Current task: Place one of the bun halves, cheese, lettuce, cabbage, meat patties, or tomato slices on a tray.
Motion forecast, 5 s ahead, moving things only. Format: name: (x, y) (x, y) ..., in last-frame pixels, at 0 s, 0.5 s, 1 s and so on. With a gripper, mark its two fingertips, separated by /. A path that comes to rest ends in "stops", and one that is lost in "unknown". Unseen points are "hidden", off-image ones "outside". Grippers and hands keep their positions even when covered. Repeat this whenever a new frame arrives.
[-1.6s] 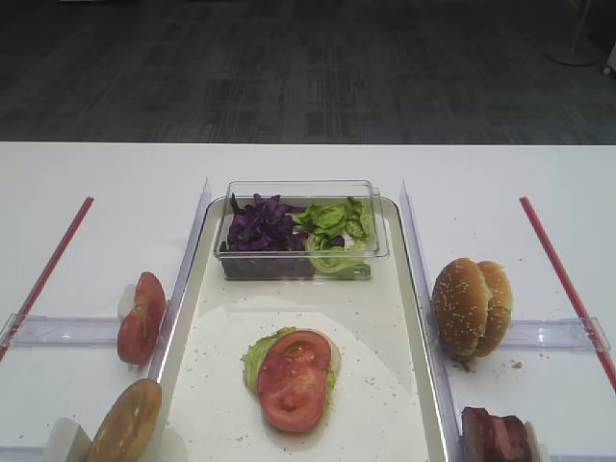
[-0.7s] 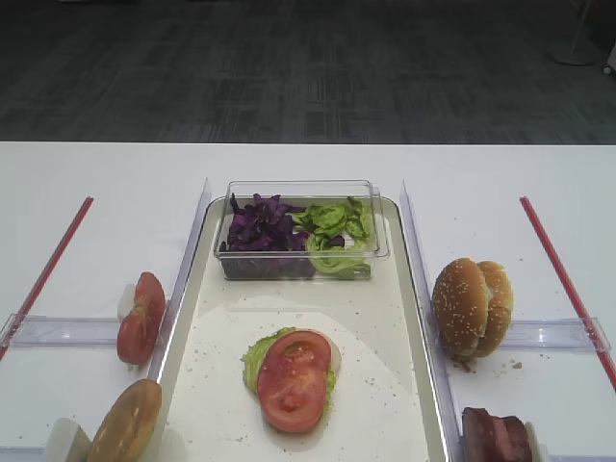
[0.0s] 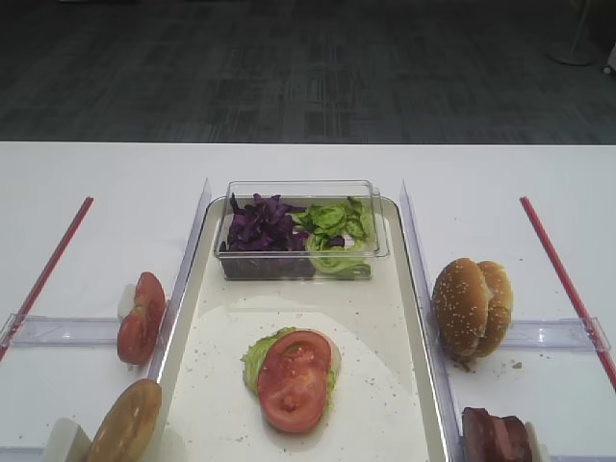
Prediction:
robot's right gripper: outside outside outside outside outside outside outside outside outside (565, 408)/outside (485, 423)/(554, 409)

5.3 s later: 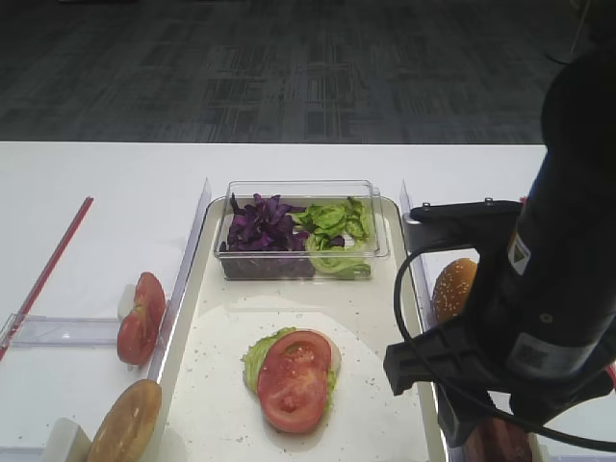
robot's right gripper: (455, 437)/(514, 424) (445, 429)/(500, 418) (439, 422)/(493, 415) (439, 421)/(493, 417) (436, 440)/(489, 436) (434, 451)/(485, 445) (440, 450)/(484, 444) (453, 448)/(486, 443) (468, 446)/(488, 442) (472, 444)/(489, 440) (473, 444)/(489, 440)

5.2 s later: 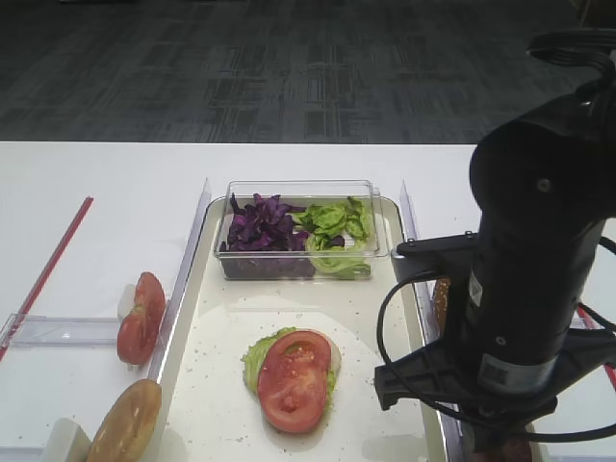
round pink meat slice: (478, 444) (481, 441) (480, 441) (479, 436) (477, 428) (476, 421) (468, 413) (443, 403) (419, 393) (393, 383) (362, 373)
robot's right gripper: (474, 444)/(490, 441) (479, 437)/(495, 433) (477, 438)/(493, 435) (475, 435)/(492, 432) (475, 430)/(491, 426) (476, 422)/(493, 419) (464, 394)/(481, 391) (468, 397)/(485, 394) (450, 399)/(466, 396) (390, 372)/(405, 370) (389, 329)/(402, 328)

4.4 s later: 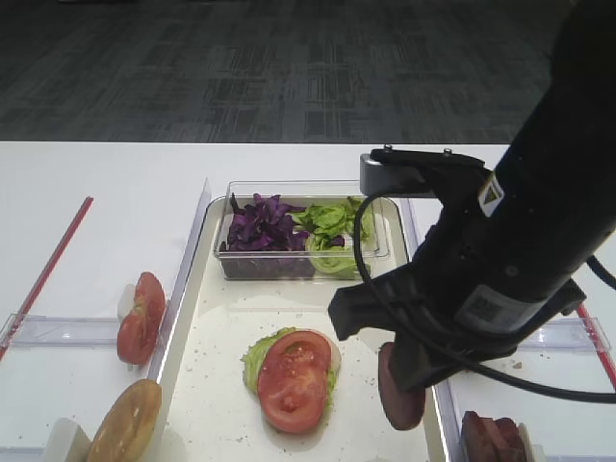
round pink meat slice: (401, 386) (371, 376) (340, 365) (309, 355) (286, 367) (278, 368) (279, 368) (284, 348) (283, 357) (286, 366) (288, 369)
robot's right gripper: (398, 381)/(414, 378) (382, 346)/(396, 344) (369, 318)/(380, 320) (325, 344)/(334, 346) (303, 354)/(311, 358) (294, 359)/(301, 364) (297, 358)/(304, 363) (306, 352)/(313, 355) (297, 348)/(304, 352) (303, 356)/(310, 359) (301, 357)/(308, 360)

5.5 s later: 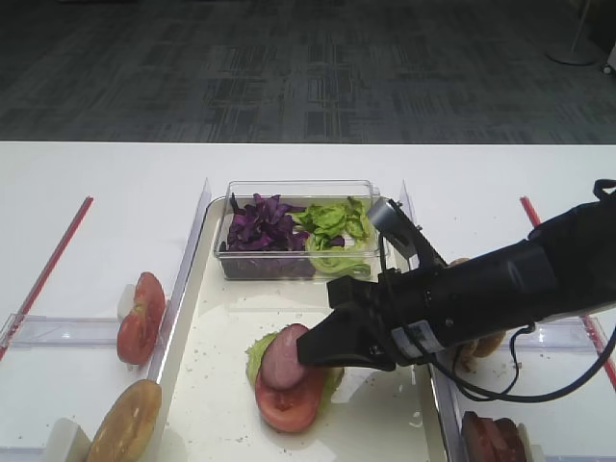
robot's right gripper: (302, 350)/(309, 354) (304, 351)/(312, 354) (303, 350)/(315, 355) (299, 347)/(320, 357) (297, 347)/(321, 358) (298, 357)/(324, 367) (301, 361)/(328, 369) (311, 357)/(339, 360) (314, 362)/(342, 363) (329, 343)/(358, 339) (340, 294)/(370, 291)

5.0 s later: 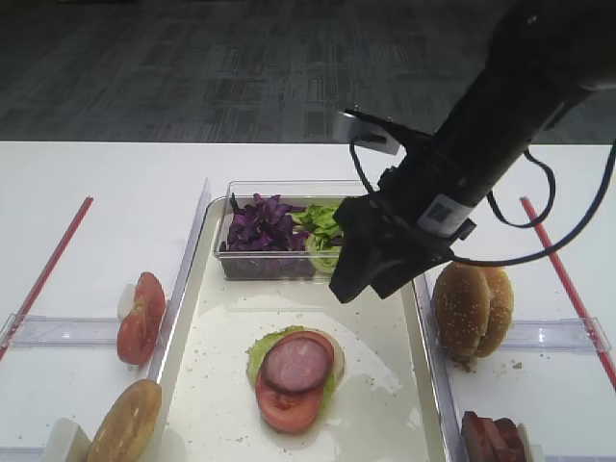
robot's right gripper: (340, 294)/(370, 291) (378, 231)/(412, 224) (398, 210)/(433, 199) (410, 213)/(457, 193) (420, 212)/(467, 190) (440, 207)/(485, 186) (527, 184)/(578, 172) (596, 175)/outside (596, 175)/outside outside outside

